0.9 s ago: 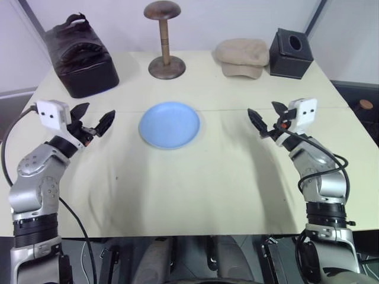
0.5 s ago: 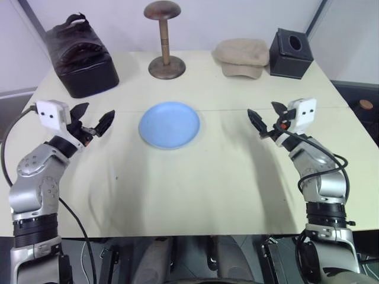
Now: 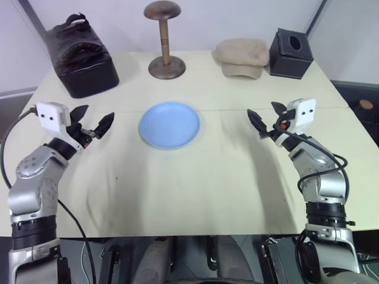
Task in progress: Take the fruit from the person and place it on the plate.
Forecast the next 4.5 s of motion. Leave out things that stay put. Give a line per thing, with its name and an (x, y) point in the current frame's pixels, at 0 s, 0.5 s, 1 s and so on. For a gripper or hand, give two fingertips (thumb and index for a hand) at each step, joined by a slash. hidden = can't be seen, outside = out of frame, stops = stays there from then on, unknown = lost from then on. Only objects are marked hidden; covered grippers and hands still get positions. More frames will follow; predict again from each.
yellow banana: hidden hidden hidden hidden (105, 78) (104, 80) (105, 81) (148, 83) (170, 113) (173, 116)
left gripper: (88, 105)/(114, 112) (88, 105)/(114, 112) (88, 105)/(113, 113) (86, 107)/(111, 114) (83, 109)/(109, 116) (88, 91)/(114, 101) (98, 84)/(120, 90) (141, 88)/(154, 95) (164, 112)/(169, 120) (151, 78)/(166, 97)
right gripper: (248, 109)/(271, 102) (246, 109)/(271, 101) (244, 110)/(268, 102) (233, 118)/(252, 106) (222, 126)/(236, 109) (215, 125)/(230, 109) (216, 125)/(231, 110) (217, 126)/(234, 113) (219, 127)/(238, 115) (221, 126)/(240, 114)
person's hand: outside outside outside outside (115, 47)/(123, 52) (113, 50)/(121, 54) (111, 48)/(121, 54) (270, 87)/(276, 96) outside outside

